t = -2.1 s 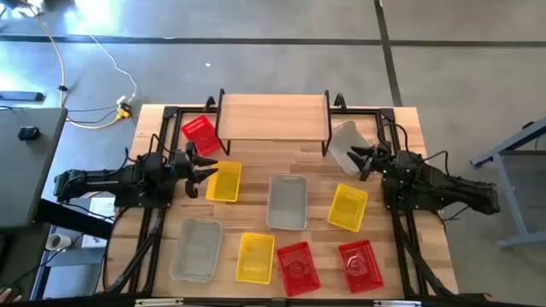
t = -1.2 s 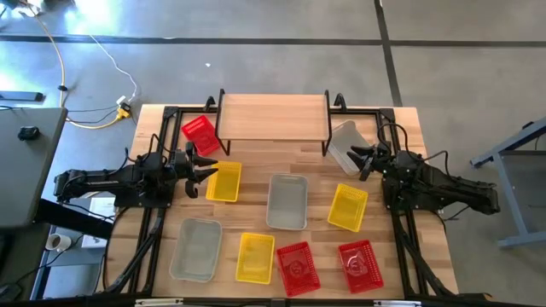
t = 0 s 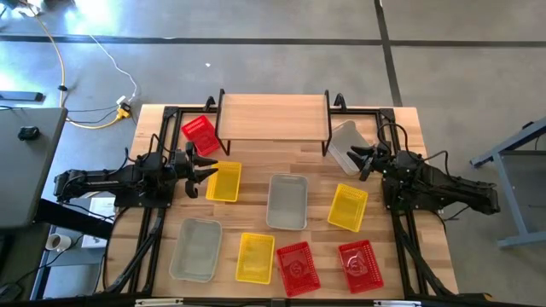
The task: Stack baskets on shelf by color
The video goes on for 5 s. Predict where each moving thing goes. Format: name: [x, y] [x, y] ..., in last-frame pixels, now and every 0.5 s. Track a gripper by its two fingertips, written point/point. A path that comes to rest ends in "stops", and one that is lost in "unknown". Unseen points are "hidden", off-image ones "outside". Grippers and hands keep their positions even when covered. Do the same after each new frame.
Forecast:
robot's left gripper: [219, 163]/[219, 170] [219, 162]/[219, 169] [218, 160]/[217, 163] [211, 151]/[210, 153] [216, 151]/[217, 156] [223, 170]/[224, 176] [227, 188]/[226, 194] [225, 196]/[225, 202] [224, 195]/[224, 201] [224, 197]/[224, 198] [228, 200]/[228, 200]

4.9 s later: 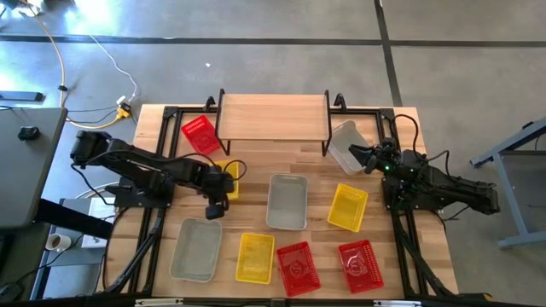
yellow plastic basket: [224, 180] [238, 176] [246, 148] [240, 106] [241, 108] [239, 112] stops
robot's left gripper: [225, 200]/[225, 200] [239, 198]/[239, 198] [250, 174]/[250, 174] [241, 122]/[241, 122] [243, 130]/[243, 130] [239, 133]/[239, 133] [238, 131]/[238, 131] [237, 128]/[237, 132] [239, 129]/[239, 137] [237, 125]/[238, 135] [239, 110]/[241, 121]

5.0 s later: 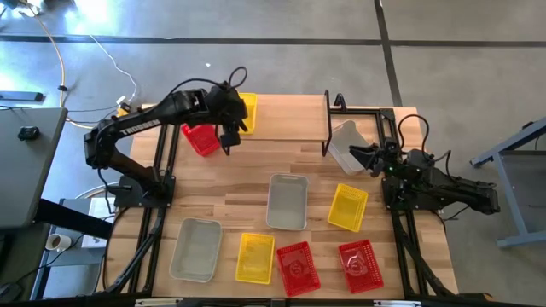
robot's left gripper: [239, 110]/[241, 121] [235, 113]/[237, 124] [232, 127]/[234, 138] [231, 133]/[232, 143] [229, 132]/[231, 142] [226, 128]/[229, 139] [219, 132]/[223, 142] stops
robot's right gripper: [349, 150]/[349, 147] [353, 142]/[353, 138] [331, 154]/[331, 148] [310, 186]/[310, 179] [291, 209]/[291, 201] [288, 234]/[286, 225] [290, 235]/[287, 226] [292, 235]/[291, 227] [296, 232]/[296, 230] [295, 233]/[295, 233] [283, 229]/[283, 229]

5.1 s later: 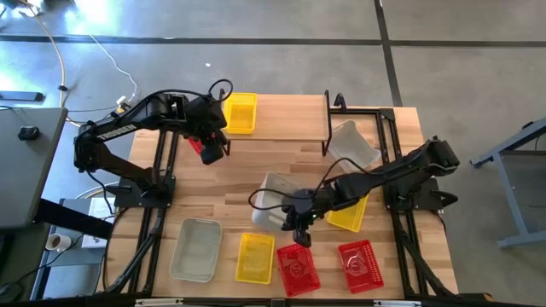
gray plastic basket: [277, 203] [273, 185] [280, 136] [285, 118] [291, 100] [286, 103] [279, 108] stops
robot's right gripper: [282, 229]/[282, 229] [280, 211]/[280, 211] [288, 166]/[288, 166] [296, 134]/[296, 134] [297, 128]/[297, 128] [292, 132]/[292, 132] [288, 136]/[288, 136] [287, 137]/[287, 137] [287, 136]/[287, 136] [285, 136]/[285, 134] [284, 137]/[284, 133]

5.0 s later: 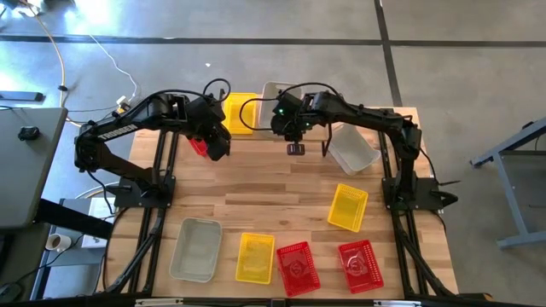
robot's left gripper: [217, 132]/[223, 140] [217, 132]/[223, 140] [217, 132]/[223, 140] [217, 136]/[222, 145] [216, 157]/[219, 167] [205, 161]/[210, 170] [201, 156]/[207, 164] [200, 151]/[205, 160] [203, 154]/[208, 162] [203, 151]/[211, 157] [192, 135]/[202, 136]
robot's right gripper: [284, 137]/[284, 133] [284, 134]/[284, 128] [281, 134]/[281, 126] [284, 145]/[285, 137] [298, 166]/[300, 159] [300, 170]/[303, 162] [309, 147]/[310, 138] [321, 128]/[322, 119] [327, 118]/[328, 109] stops

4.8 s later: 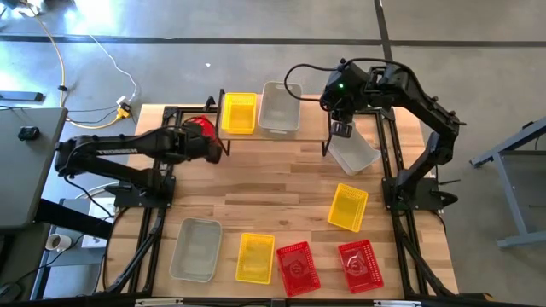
robot's left gripper: [198, 141]/[208, 144] [187, 131]/[197, 130] [179, 125]/[187, 120] [187, 137]/[190, 132] [185, 138]/[189, 132] [187, 144]/[192, 136] [189, 146]/[194, 138] [187, 146]/[192, 139] [192, 153]/[196, 146] [187, 153]/[191, 147] [187, 148]/[188, 148]

